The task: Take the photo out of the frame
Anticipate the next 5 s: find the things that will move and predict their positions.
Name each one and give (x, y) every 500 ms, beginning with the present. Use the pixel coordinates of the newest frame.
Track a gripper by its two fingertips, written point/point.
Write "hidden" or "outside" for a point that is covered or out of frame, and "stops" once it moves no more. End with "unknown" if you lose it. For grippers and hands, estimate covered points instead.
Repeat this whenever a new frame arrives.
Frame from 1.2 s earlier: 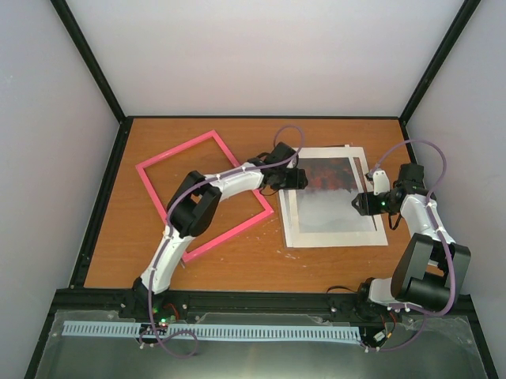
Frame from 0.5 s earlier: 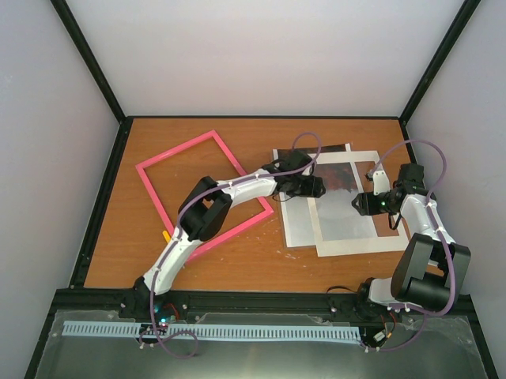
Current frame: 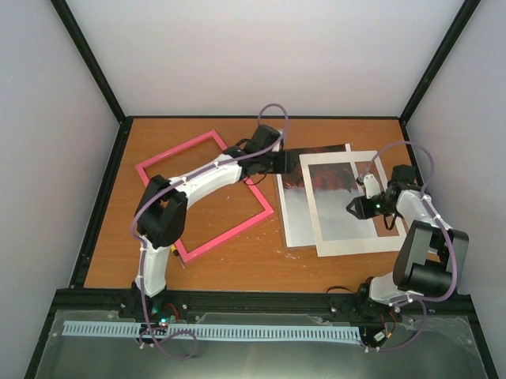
red and grey photo print: (322, 193) (322, 193) (322, 193) (322, 193) (323, 193) (324, 193) (324, 192) (325, 192) (325, 192) (326, 191) (309, 188)
robot's left gripper: (280, 165)/(295, 165) (272, 181)/(283, 180) (276, 181)/(286, 179) (280, 180)/(290, 178) (280, 179)/(290, 176) (280, 179)/(290, 175) (283, 177)/(288, 175) (285, 183)/(288, 182) (287, 181)/(291, 179) (290, 181)/(291, 180) (284, 179)/(284, 179)
robot's right gripper: (347, 209)/(356, 206) (334, 217)/(341, 214) (333, 216)/(339, 214) (333, 216)/(339, 214) (332, 216)/(339, 213) (332, 216)/(339, 213) (332, 216)/(339, 213) (332, 215)/(338, 213) (332, 215)/(338, 213) (332, 215)/(338, 213) (340, 212)/(350, 209)

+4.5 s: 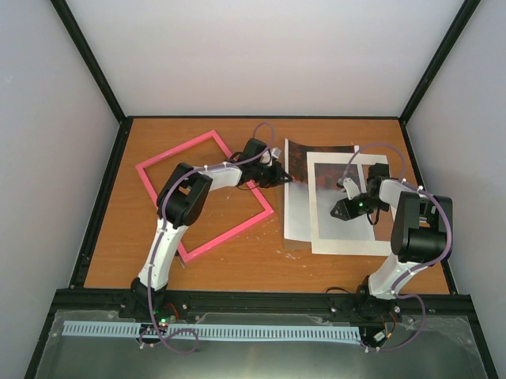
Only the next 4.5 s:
red and grey photo print: (326, 191) (309, 188) (291, 182) (269, 161) (295, 138) (304, 163) (311, 191) (314, 206) stops
robot's left gripper: (290, 181)/(291, 180) (285, 179)/(285, 179) (267, 166)/(268, 166) (243, 149)/(244, 149) (298, 128)/(298, 128) (303, 129)/(303, 129) (280, 192)/(280, 192) (279, 198)/(281, 197) (273, 199)/(279, 197) (251, 185)/(261, 184)
robot's right gripper: (332, 215)/(338, 213) (339, 212)/(349, 210) (345, 203)/(356, 201) (346, 194)/(360, 191) (337, 193)/(348, 188) (331, 199)/(339, 189) (330, 199)/(339, 190) (331, 199)/(340, 190) (332, 198)/(342, 189) (335, 195)/(345, 188)

